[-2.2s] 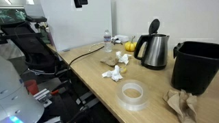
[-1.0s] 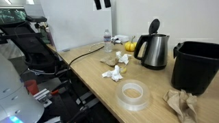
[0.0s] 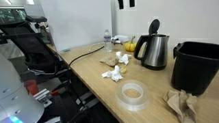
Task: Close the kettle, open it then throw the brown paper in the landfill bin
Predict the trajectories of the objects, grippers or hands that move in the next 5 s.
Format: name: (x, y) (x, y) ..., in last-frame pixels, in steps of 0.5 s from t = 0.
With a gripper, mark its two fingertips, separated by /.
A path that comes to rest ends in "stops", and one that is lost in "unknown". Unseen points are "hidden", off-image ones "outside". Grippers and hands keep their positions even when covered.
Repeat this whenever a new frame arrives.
gripper: (132, 6)/(122, 9) (132, 8)/(124, 10) (138, 16)/(133, 17) (144, 17)/(142, 17) (150, 18)/(150, 18) (154, 16)/(154, 16) (154, 14)/(154, 14) (151, 19)/(151, 19) (152, 23)/(152, 23) (155, 20)/(155, 20) (153, 25)/(153, 25)

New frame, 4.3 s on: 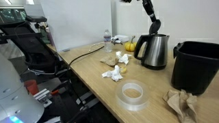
stainless steel kettle with black lid: (154, 49) (154, 49) (154, 50) (154, 50) (154, 51) (154, 51) (157, 50) (158, 51) (157, 51) stops
gripper: (154, 21)/(154, 21) (155, 24)/(155, 24) (155, 23)/(155, 23) (163, 30)/(163, 30) (166, 33)/(166, 33) (166, 33)/(166, 33) (172, 33)/(172, 33) (173, 34)/(173, 34) (172, 34)/(172, 34) (169, 35)/(168, 34) (167, 27)/(166, 26)

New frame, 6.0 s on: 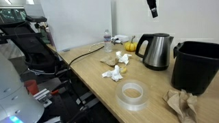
stainless steel kettle with black lid: (156, 52) (156, 52) (156, 52) (156, 52) (156, 52) (157, 52) (158, 52) (160, 52) (162, 53) (163, 53) (164, 54)
gripper: (156, 16)/(156, 17) (155, 19)/(155, 19) (155, 23)/(155, 23) (155, 27)/(155, 27) (161, 27)/(161, 27) (165, 33)/(165, 33) (163, 32)/(163, 32) (161, 32)/(161, 32) (169, 33)/(169, 33) (172, 32)/(172, 32) (175, 31)/(175, 31)

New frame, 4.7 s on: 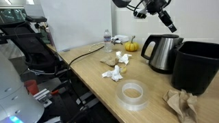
stainless steel kettle with black lid: (164, 54) (164, 54) (164, 54) (162, 53) (163, 53) (163, 53) (162, 54) (162, 54) (161, 54) (158, 52) (158, 51)
gripper: (174, 31)/(174, 31) (175, 32)/(175, 32) (172, 34)/(172, 34) (170, 33)/(170, 33) (171, 34)/(171, 34) (170, 34)/(170, 34) (170, 34)/(170, 34) (170, 34)/(170, 35) (168, 33)/(169, 34) (159, 27)/(163, 27) (160, 14)/(164, 13)

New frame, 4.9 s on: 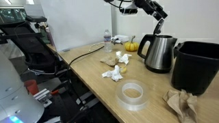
crumpled brown paper: (110, 61) (110, 61) (110, 61) (110, 61) (110, 61) (110, 61) (110, 61) (110, 61) (110, 60) (111, 59) (116, 54)
crumpled white tissue: (123, 58) (123, 58) (123, 58) (123, 58) (123, 58) (123, 58) (123, 58) (123, 58) (124, 58) (125, 57) (128, 58)
gripper: (160, 18)/(165, 17) (153, 9)/(157, 6) (136, 15)/(138, 13) (124, 34)/(124, 33) (117, 50)/(114, 49) (108, 54)/(104, 51) (105, 57)/(101, 53) (110, 59)/(106, 54) (110, 61)/(108, 57) (111, 59)/(110, 59) (115, 54)/(115, 54)

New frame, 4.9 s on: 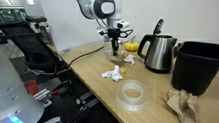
crumpled brown paper: (116, 56) (119, 42) (141, 20) (160, 1) (166, 1) (174, 1) (193, 5) (203, 20) (207, 33) (205, 44) hidden
gripper: (115, 55)/(115, 55) (116, 42)/(116, 42) (138, 19)/(138, 18) outside outside outside (195, 2)/(195, 2) (201, 20)/(201, 20) (205, 32)/(205, 31) (203, 33)/(207, 29) (209, 19)/(216, 9)

